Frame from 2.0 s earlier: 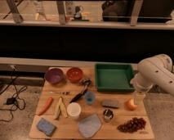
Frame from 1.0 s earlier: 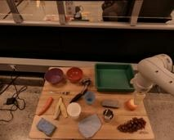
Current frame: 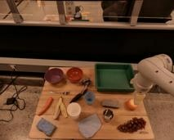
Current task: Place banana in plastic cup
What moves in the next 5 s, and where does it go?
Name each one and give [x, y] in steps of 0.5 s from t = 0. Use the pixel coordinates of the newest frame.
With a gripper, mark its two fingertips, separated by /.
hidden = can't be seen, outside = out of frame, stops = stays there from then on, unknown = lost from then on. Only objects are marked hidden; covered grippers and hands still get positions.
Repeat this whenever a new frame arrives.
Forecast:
robot's right gripper: [136, 102]/[131, 82] [136, 102]/[131, 82] [136, 102]/[131, 82] [134, 104]/[129, 84] [128, 113]/[119, 90] [116, 118]/[105, 95] [113, 119]/[101, 97] [107, 122]/[94, 100] [87, 124]/[71, 103] [78, 124]/[62, 104] [73, 124]/[57, 105]

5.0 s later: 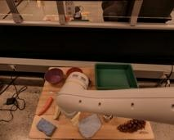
robot's right gripper: [73, 124]/[57, 105] [56, 123]/[39, 106] [57, 120]/[42, 104] [57, 118]/[42, 103] [57, 118]/[42, 103] [51, 120]/[35, 107] [54, 119]/[39, 106] [55, 118]/[41, 106] [55, 117]/[41, 106] [59, 116]/[46, 104] [60, 117]/[47, 106]

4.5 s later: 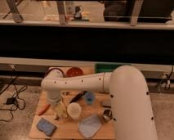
yellow banana bunch: [60, 108] [60, 108] [60, 108] [60, 108] [60, 108] [60, 108] [60, 108] [60, 108] [58, 109] [58, 109] [57, 107]
robot's right gripper: [59, 116]/[46, 104] [60, 117]/[47, 106] [60, 117]/[47, 106] [60, 118]/[47, 107] [60, 118]/[47, 108] [60, 118]/[47, 109] [56, 116]/[50, 112] [55, 115]/[51, 112] [53, 115]/[49, 112] [52, 114]/[48, 111] [50, 111]/[46, 107]

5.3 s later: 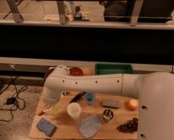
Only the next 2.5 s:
yellow banana bunch: [56, 104] [57, 101] [58, 97] [59, 95] stops
robot's right gripper: [48, 109]/[44, 105] [45, 105]/[41, 101] [48, 99]/[44, 95] [52, 96]/[48, 92] [52, 96]/[48, 92] [53, 95]/[49, 91]

